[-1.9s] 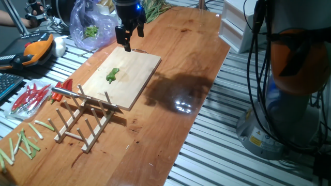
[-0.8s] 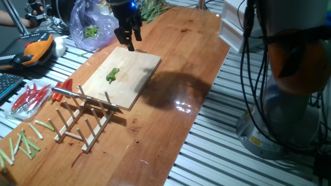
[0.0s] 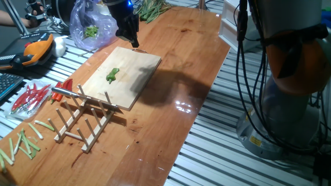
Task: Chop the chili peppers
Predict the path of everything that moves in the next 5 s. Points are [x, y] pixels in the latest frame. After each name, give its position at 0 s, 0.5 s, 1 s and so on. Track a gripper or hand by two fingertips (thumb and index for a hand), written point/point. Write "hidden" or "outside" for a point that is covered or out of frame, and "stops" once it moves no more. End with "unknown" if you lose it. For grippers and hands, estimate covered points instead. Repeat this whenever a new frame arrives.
human hand: [35, 12]/[42, 8] [35, 12]/[42, 8] [32, 3]/[39, 1] outside outside outside outside outside outside outside outside
gripper: [135, 46]/[136, 46] [135, 46]/[135, 46] [135, 46]/[135, 46] [135, 46]/[135, 46] [135, 46]/[135, 46] [117, 42]/[117, 42] [97, 50]/[97, 50] [84, 67]/[84, 66] [76, 82]/[81, 77] [76, 91]/[81, 85] [79, 97]/[84, 91]

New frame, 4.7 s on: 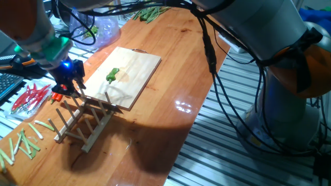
steel cleaver: [90, 100] [90, 100] [90, 100] [90, 100] [91, 100] [90, 98] [89, 94] [87, 90] [89, 77] [91, 63] [93, 60]
gripper: [78, 94]/[82, 88] [80, 98]/[84, 92] [83, 99]/[87, 93] [85, 99]/[88, 93] [85, 97]/[86, 95] [85, 97]/[86, 96] [84, 94]/[85, 94] [80, 83]/[81, 83] [83, 68]/[83, 67] [81, 52]/[82, 52] [89, 49]/[90, 48]

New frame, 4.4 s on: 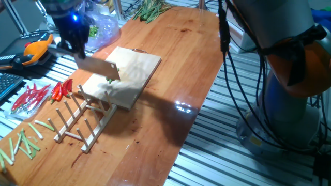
steel cleaver: [90, 64] [93, 61] [95, 58] [98, 56] [101, 59] [103, 61] [106, 64] [110, 67] [113, 69] [114, 71] [114, 73]
gripper: [82, 58]/[83, 57] [87, 48]/[88, 48] [89, 49]/[90, 48] [89, 49]/[90, 48] [93, 49]/[93, 49] [97, 54]/[97, 53] [99, 59]/[99, 59] [103, 63]/[103, 63] [106, 65]/[106, 65] [106, 66]/[107, 66] [107, 68]/[107, 68]

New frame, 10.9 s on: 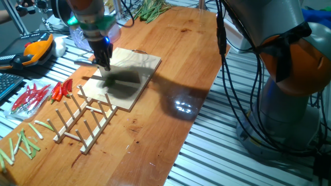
gripper: [107, 70]/[107, 69] [106, 66]/[106, 66] [106, 65]/[106, 65] [106, 68]/[106, 68] [106, 70]/[106, 70] [104, 63]/[104, 63] [104, 65]/[104, 65] [105, 68]/[105, 68] [103, 68]/[103, 68] [103, 69]/[103, 68] [106, 70]/[106, 69]

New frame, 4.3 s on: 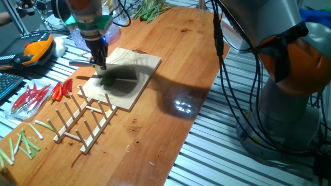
steel cleaver: [109, 70] [110, 70] [110, 68] [109, 64] [112, 64] [114, 65] [113, 63] [113, 62] [113, 62] [113, 63] [114, 65]
gripper: [103, 69]/[103, 68] [105, 69]/[105, 68] [106, 69]/[106, 69] [104, 64]/[104, 64] [107, 64]/[107, 64] [109, 67]/[109, 67] [108, 69]/[108, 68] [104, 61]/[105, 61] [107, 62]/[107, 61] [107, 65]/[108, 64] [109, 66]/[109, 66]

